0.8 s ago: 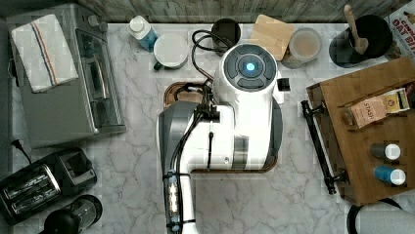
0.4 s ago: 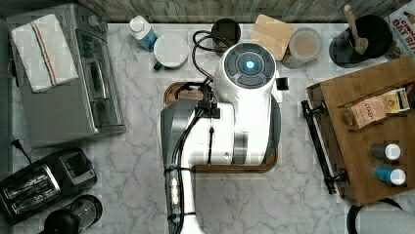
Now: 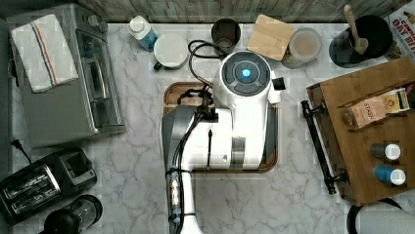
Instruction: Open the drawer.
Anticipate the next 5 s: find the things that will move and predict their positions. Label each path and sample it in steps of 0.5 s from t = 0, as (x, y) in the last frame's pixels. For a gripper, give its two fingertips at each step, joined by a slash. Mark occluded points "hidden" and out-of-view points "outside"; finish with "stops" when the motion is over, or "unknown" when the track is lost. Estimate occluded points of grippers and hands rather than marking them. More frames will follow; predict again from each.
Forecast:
gripper: (243, 117)/(216, 100) (250, 125)/(219, 119) (280, 132)/(250, 133) (319, 131)/(287, 136) (331, 126)/(301, 135) (326, 139)/(298, 147) (331, 138)/(304, 146) (326, 144)/(300, 150) (324, 144)/(298, 151) (325, 145)/(300, 156) (323, 146)/(298, 155)

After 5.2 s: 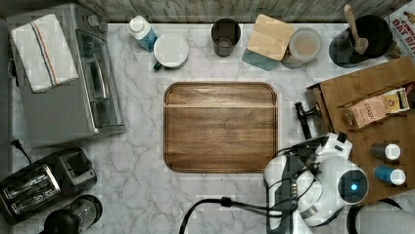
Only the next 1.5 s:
wooden drawer with black handle: (357, 133) (324, 143) (305, 149) (305, 150)
gripper: (317, 147)/(291, 155) (280, 157)/(255, 165) (263, 160)/(238, 168) (262, 161)/(236, 166)

